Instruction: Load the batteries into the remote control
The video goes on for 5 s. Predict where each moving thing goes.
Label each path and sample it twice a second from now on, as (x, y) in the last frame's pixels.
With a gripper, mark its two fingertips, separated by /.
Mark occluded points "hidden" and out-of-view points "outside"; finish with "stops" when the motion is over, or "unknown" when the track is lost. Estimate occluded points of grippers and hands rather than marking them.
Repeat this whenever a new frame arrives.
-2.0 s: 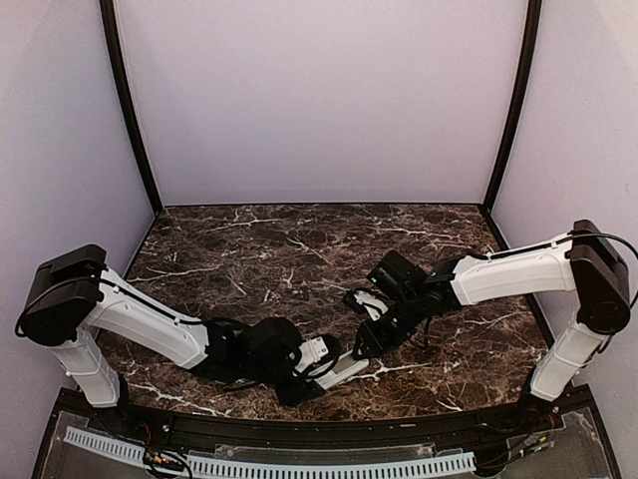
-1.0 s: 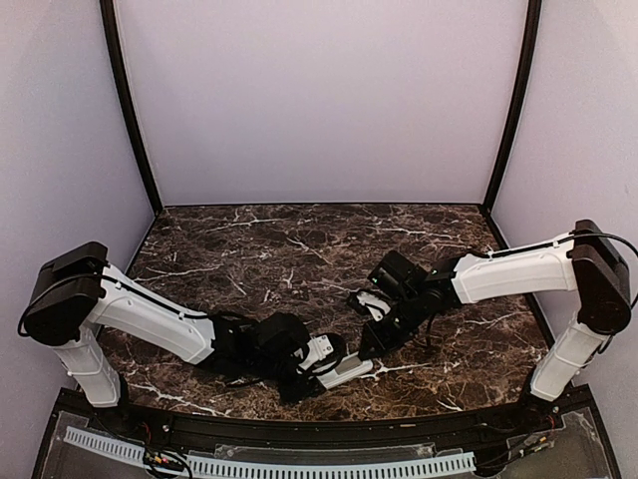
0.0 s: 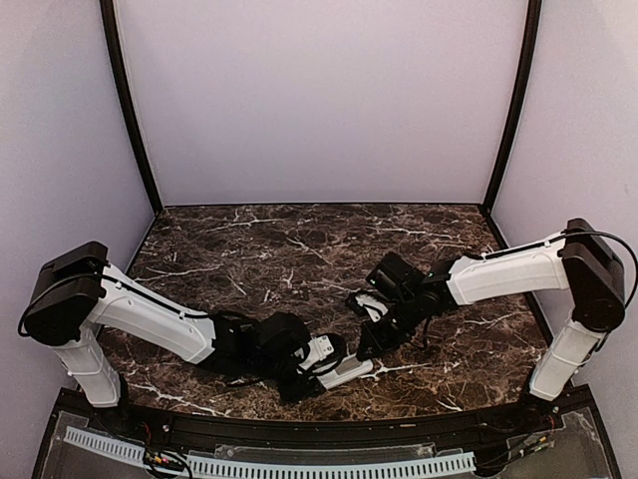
robot's right gripper: (358, 358)/(360, 357) (355, 357)/(356, 356) (345, 381)/(347, 380) (347, 355)/(347, 355) (356, 358)/(356, 358) (355, 358)/(355, 358) (362, 347)/(371, 344) (361, 355)/(363, 355) (360, 355)/(363, 354) (361, 358)/(362, 358) (361, 361)/(361, 361)

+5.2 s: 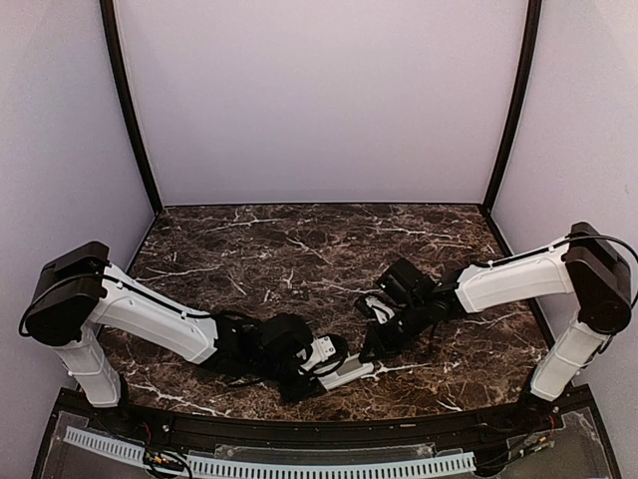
white remote control: (341, 374) (341, 374) (341, 374) (341, 374) (341, 374) (341, 374) (340, 373) (330, 336) (324, 275) (322, 246) (313, 259)
robot's left gripper: (315, 373)/(323, 392) (315, 373)/(323, 391) (315, 373)/(323, 391) (307, 367)/(320, 397) (250, 296)/(280, 324) (227, 296)/(261, 321) (228, 298)/(262, 324) (227, 290)/(257, 315) (296, 268)/(314, 321) (325, 241)/(341, 279) (324, 251)/(336, 277)
robot's right gripper: (360, 362)/(361, 362) (361, 358)/(366, 356) (356, 354)/(357, 353) (344, 364)/(351, 362) (329, 384)/(327, 351) (331, 398)/(321, 370) (331, 392)/(325, 375) (312, 351)/(309, 331) (317, 253)/(308, 230) (319, 242)/(310, 219) (320, 249)/(312, 215)

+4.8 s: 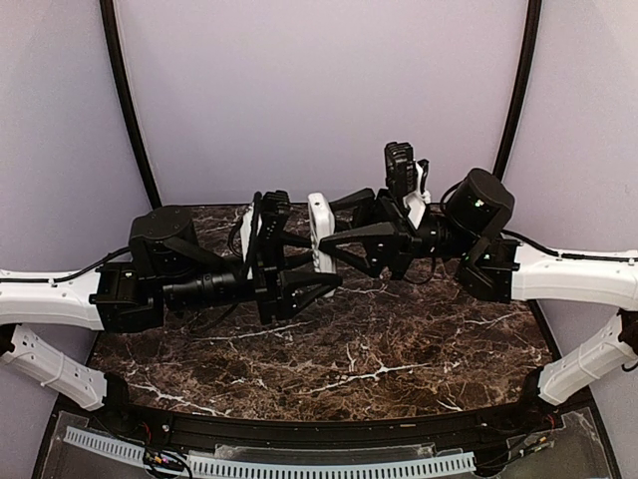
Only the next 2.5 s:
white remote control: (323, 245) (301, 274) (286, 332) (287, 330) stops
robot's left gripper: (328, 247)/(339, 275) (290, 273)/(310, 286) (276, 331)/(297, 335) (278, 337)/(298, 340) (273, 332)/(309, 337) (184, 247)/(222, 238)
robot's right gripper: (320, 243)/(312, 218) (341, 209)/(367, 192) (387, 249)/(429, 244) (384, 266)/(425, 257) (384, 266)/(425, 257) (473, 233)/(507, 240)

